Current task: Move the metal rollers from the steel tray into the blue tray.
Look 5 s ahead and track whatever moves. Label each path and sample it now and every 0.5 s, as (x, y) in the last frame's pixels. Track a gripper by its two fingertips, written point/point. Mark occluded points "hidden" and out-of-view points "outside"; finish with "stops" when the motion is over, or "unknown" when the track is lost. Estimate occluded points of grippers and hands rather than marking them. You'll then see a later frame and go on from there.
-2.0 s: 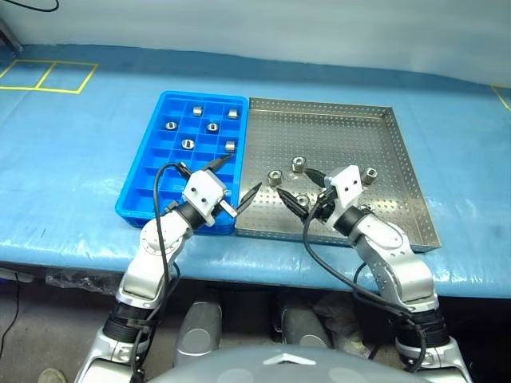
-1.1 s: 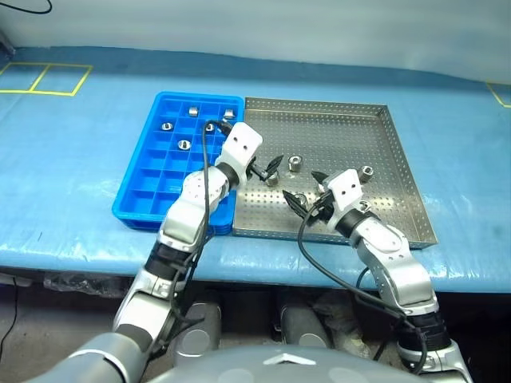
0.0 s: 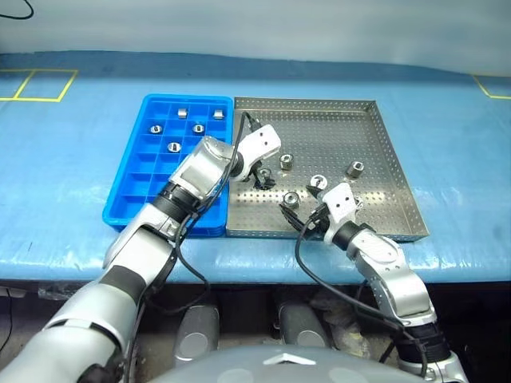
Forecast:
metal roller: (264, 176) (266, 182) (255, 147) (162, 126) (160, 147) (158, 164) (149, 166) (141, 169) (137, 171) stops
metal roller: (286, 162) (285, 161) (286, 162) (294, 164) (296, 164) (297, 164) (289, 162) (282, 161) (280, 161) (275, 154) (275, 152)
metal roller: (291, 199) (290, 199) (290, 200) (298, 202) (299, 202) (301, 201) (294, 200) (287, 199) stops
metal roller: (354, 204) (353, 203) (354, 204) (361, 208) (362, 209) (363, 209) (356, 206) (349, 203) (346, 201) stops
metal roller: (355, 169) (353, 168) (355, 169) (364, 173) (366, 174) (366, 174) (358, 170) (350, 167) (347, 165) stops
perforated steel tray: (318, 168) (316, 168) (317, 169) (326, 171) (327, 171) (328, 172) (320, 169) (313, 168) (310, 167) stops
left gripper: (259, 164)/(272, 185) (261, 172)/(269, 190) (248, 141)/(260, 155) (153, 118)/(175, 116) (154, 119)/(190, 116) (185, 110)/(236, 113) (271, 108)/(303, 127) (269, 146)/(294, 158) (273, 154)/(287, 164) (268, 144)/(288, 147) (269, 143)/(291, 148)
right gripper: (279, 204)/(306, 186) (287, 200)/(316, 184) (285, 199)/(315, 182) (276, 196)/(305, 178) (277, 194)/(306, 177) (283, 185)/(314, 171) (306, 182)/(339, 172) (314, 188)/(350, 179) (315, 191)/(350, 184) (308, 186)/(343, 176) (311, 191)/(347, 182)

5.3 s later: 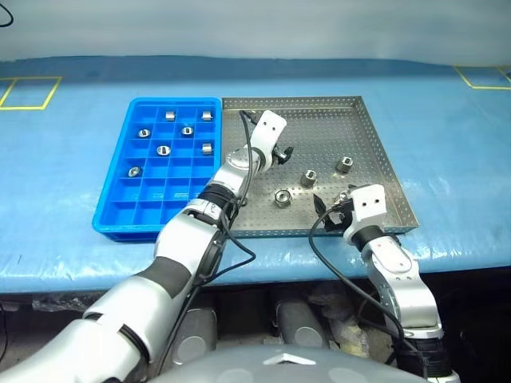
metal roller: (134, 172) (116, 181) (96, 193) (86, 201) (77, 209) (74, 211) (81, 204) (101, 189) (121, 176) (137, 167) (153, 161)
metal roller: (275, 152) (262, 155) (248, 154) (244, 155) (241, 156) (241, 145) (229, 132) (218, 129) (193, 138) (154, 151) (139, 169)
metal roller: (283, 198) (268, 196) (254, 195) (246, 196) (240, 197) (238, 197) (243, 194) (256, 181) (273, 173) (288, 172) (298, 174)
metal roller: (308, 178) (291, 175) (275, 172) (269, 171) (264, 171) (265, 170) (269, 168) (281, 160) (297, 156) (312, 157) (329, 161)
metal roller: (343, 199) (328, 193) (312, 187) (303, 184) (295, 183) (295, 182) (300, 181) (310, 174) (325, 171) (340, 175) (356, 181)
metal roller: (344, 164) (326, 158) (308, 153) (297, 151) (289, 150) (287, 149) (293, 148) (306, 142) (323, 141) (342, 144) (359, 149)
perforated steel tray: (307, 167) (290, 164) (271, 162) (261, 162) (252, 161) (251, 161) (257, 160) (271, 151) (289, 145) (307, 144) (324, 147)
left gripper: (270, 142)/(292, 148) (252, 146)/(276, 153) (234, 144)/(263, 150) (230, 146)/(257, 152) (228, 148)/(254, 155) (228, 138)/(252, 139) (224, 122)/(239, 118) (216, 112)/(223, 106) (189, 119)/(197, 112) (147, 135)/(161, 128) (129, 157)/(145, 151)
right gripper: (313, 194)/(349, 185) (320, 200)/(357, 193) (324, 204)/(362, 197) (330, 208)/(369, 202) (337, 212)/(376, 206) (334, 210)/(373, 202) (329, 204)/(366, 195) (315, 198)/(349, 187) (291, 202)/(320, 186) (266, 214)/(289, 191) (256, 215)/(275, 189)

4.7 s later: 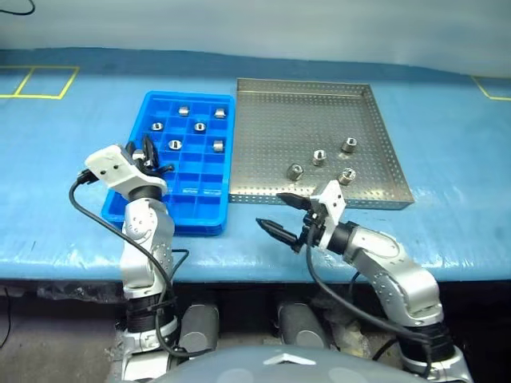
metal roller: (144, 164) (159, 159) (159, 160) (161, 159) (162, 158) (164, 158) (168, 156) (188, 152) (229, 144) (248, 143) (247, 142)
metal roller: (139, 156) (139, 177) (133, 187) (140, 186) (146, 194) (147, 194) (151, 192) (169, 185) (208, 172) (224, 170) (223, 169)
metal roller: (295, 172) (301, 176) (305, 180) (309, 179) (309, 177) (308, 177) (295, 161) (260, 140) (224, 149) (248, 147) (256, 167)
metal roller: (319, 157) (336, 163) (336, 164) (338, 164) (338, 164) (339, 164) (345, 166) (367, 177) (411, 202) (428, 212) (426, 211)
metal roller: (347, 176) (362, 184) (361, 184) (363, 185) (364, 185) (365, 185) (370, 188) (391, 202) (432, 231) (450, 247) (449, 245)
metal roller: (349, 145) (366, 152) (364, 152) (366, 152) (367, 152) (368, 152) (373, 154) (398, 168) (448, 198) (469, 214) (467, 212)
perforated steel tray: (315, 144) (331, 149) (330, 149) (332, 150) (332, 150) (334, 149) (339, 151) (363, 162) (414, 185) (434, 198) (433, 196)
left gripper: (131, 142)/(147, 135) (128, 167)/(144, 161) (121, 180)/(136, 177) (125, 176)/(144, 172) (168, 162)/(198, 166) (211, 151)/(239, 165) (197, 154)/(225, 167) (163, 161)/(194, 169) (121, 172)/(156, 176) (131, 167)/(165, 173) (145, 166)/(177, 174)
right gripper: (255, 219)/(276, 194) (256, 212)/(275, 185) (259, 213)/(278, 186) (259, 213)/(279, 187) (277, 191)/(293, 174) (295, 177)/(306, 168) (285, 163)/(297, 152) (249, 145)/(266, 133) (220, 155)/(234, 143) (242, 153)/(256, 141) (244, 172)/(264, 156)

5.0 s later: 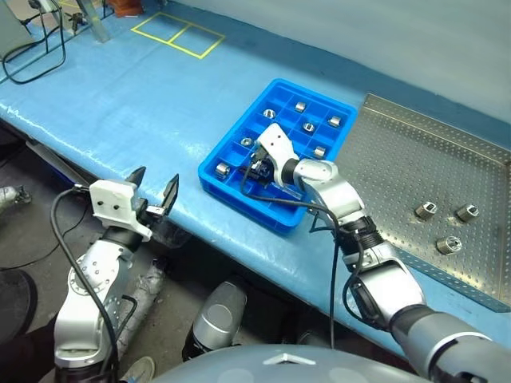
metal roller: (247, 142) (239, 143) (219, 144) (205, 148) (193, 150) (200, 148) (212, 146) (213, 145) (209, 146) (203, 148) (192, 150)
metal roller: (223, 169) (216, 171) (197, 174) (184, 179) (172, 182) (179, 179) (191, 176) (193, 176) (187, 177) (182, 180) (172, 183)
metal roller: (256, 167) (250, 168) (232, 168) (219, 170) (208, 172) (215, 170) (225, 169) (227, 169) (223, 169) (218, 170) (208, 172)
metal roller: (426, 211) (417, 202) (394, 181) (379, 180) (286, 156) (257, 144) (253, 154) (255, 155) (252, 155) (246, 156) (236, 156)
metal roller: (449, 245) (440, 239) (419, 223) (405, 214) (393, 207) (401, 212) (413, 220) (415, 221) (411, 218) (404, 214) (392, 208)
metal roller: (467, 212) (458, 205) (434, 187) (414, 178) (401, 173) (410, 179) (424, 187) (426, 188) (423, 186) (422, 183) (420, 179)
perforated steel tray: (433, 196) (424, 191) (399, 176) (381, 169) (367, 165) (376, 169) (389, 176) (391, 176) (387, 174) (379, 170) (365, 164)
left gripper: (145, 166)/(177, 174) (174, 159)/(205, 170) (205, 154)/(234, 169) (212, 155)/(241, 170) (195, 148)/(225, 161) (178, 154)/(210, 166) (175, 155)/(207, 167) (187, 151)/(218, 164) (193, 154)/(224, 167) (195, 157)/(226, 170) (199, 158)/(228, 172)
right gripper: (244, 172)/(264, 156) (319, 150)/(335, 133) (366, 167)/(387, 158) (366, 185)/(386, 172) (276, 163)/(294, 152) (247, 150)/(266, 140) (243, 157)/(262, 147) (347, 117)/(353, 102) (380, 166)/(396, 158) (380, 188)/(397, 182) (379, 192)/(391, 185)

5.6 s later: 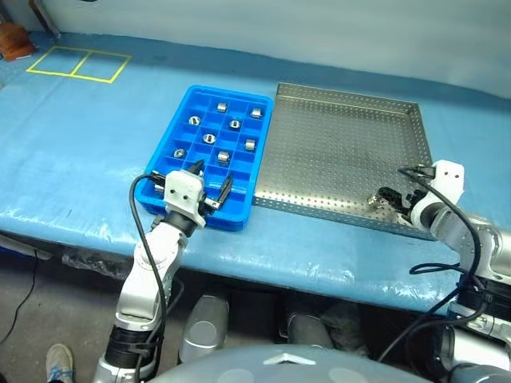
metal roller: (180, 153) (174, 155) (172, 156) (189, 151) (222, 145) (232, 144) (191, 151) (155, 162) (154, 163) (163, 160) (167, 158)
metal roller: (161, 188) (156, 190) (153, 191) (170, 184) (201, 174) (210, 172) (172, 184) (141, 200) (140, 200) (148, 196) (152, 194)
metal roller: (196, 174) (192, 176) (190, 176) (205, 173) (235, 168) (244, 168) (207, 173) (175, 182) (173, 182) (182, 179) (186, 179)
metal roller: (224, 157) (219, 158) (216, 158) (232, 156) (264, 156) (274, 156) (235, 156) (201, 162) (200, 161) (208, 160) (212, 160)
metal roller: (377, 200) (342, 183) (302, 166) (234, 167) (237, 190) (245, 196) (212, 202) (184, 210) (182, 210) (189, 207) (194, 206)
metal roller: (418, 173) (413, 170) (410, 169) (431, 183) (472, 213) (485, 222) (435, 184) (393, 159) (391, 158) (400, 162) (406, 165)
perforated steel tray: (350, 157) (344, 155) (342, 155) (362, 163) (402, 181) (414, 188) (367, 165) (325, 151) (323, 150) (333, 152) (338, 154)
left gripper: (204, 160)/(232, 175) (197, 158)/(227, 171) (188, 157)/(218, 170) (141, 167)/(175, 179) (144, 171)/(177, 184) (189, 158)/(218, 178) (240, 157)/(267, 174) (256, 158)/(282, 177) (263, 159)/(289, 179) (272, 161)/(298, 182) (281, 167)/(307, 189)
right gripper: (378, 196)/(383, 188) (339, 184)/(346, 176) (300, 168)/(307, 160) (232, 169)/(239, 158) (238, 183)/(251, 172) (308, 158)/(325, 143) (422, 164)/(425, 150) (403, 167)/(408, 155) (398, 153)/(402, 141) (403, 143)/(406, 133) (421, 155)/(425, 147)

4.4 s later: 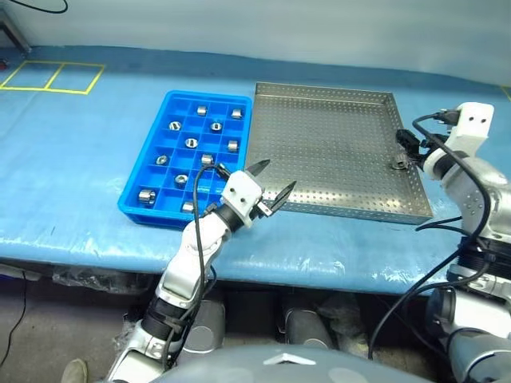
metal roller: (162, 160) (167, 158) (169, 158) (171, 158) (173, 156) (187, 152) (216, 147) (231, 145) (224, 145) (227, 145) (230, 144)
metal roller: (147, 196) (152, 194) (153, 193) (155, 193) (157, 191) (169, 186) (196, 177) (209, 173) (203, 175) (206, 174) (208, 172)
metal roller: (181, 180) (185, 179) (187, 178) (189, 177) (191, 177) (203, 174) (230, 169) (244, 168) (238, 168) (240, 168) (243, 167)
metal roller: (208, 160) (212, 160) (214, 160) (215, 159) (217, 159) (230, 157) (259, 156) (273, 155) (266, 155) (269, 155) (272, 155)
metal roller: (188, 207) (193, 206) (195, 205) (196, 205) (199, 205) (208, 202) (233, 198) (245, 196) (239, 196) (241, 196) (244, 195)
metal roller: (399, 162) (406, 164) (408, 166) (411, 167) (414, 168) (426, 180) (440, 191) (448, 195) (457, 208) (468, 213) (472, 215)
perforated steel tray: (331, 152) (338, 154) (339, 154) (342, 154) (344, 156) (359, 160) (392, 175) (410, 185) (404, 178) (406, 180) (409, 182)
left gripper: (270, 160)/(296, 180) (281, 164)/(307, 188) (279, 176)/(307, 197) (271, 177)/(299, 197) (265, 177)/(294, 196) (258, 181)/(287, 201) (257, 184)/(286, 204) (274, 169)/(305, 193) (293, 172)/(322, 198) (284, 176)/(312, 201) (277, 176)/(306, 199)
right gripper: (398, 140)/(401, 130) (422, 153)/(426, 144) (419, 162)/(424, 156) (417, 169)/(420, 157) (414, 174)/(416, 160) (418, 182)/(427, 171) (433, 191)/(443, 181) (440, 195)/(451, 185) (449, 209)/(461, 198) (459, 215)/(471, 204) (464, 215)/(476, 205)

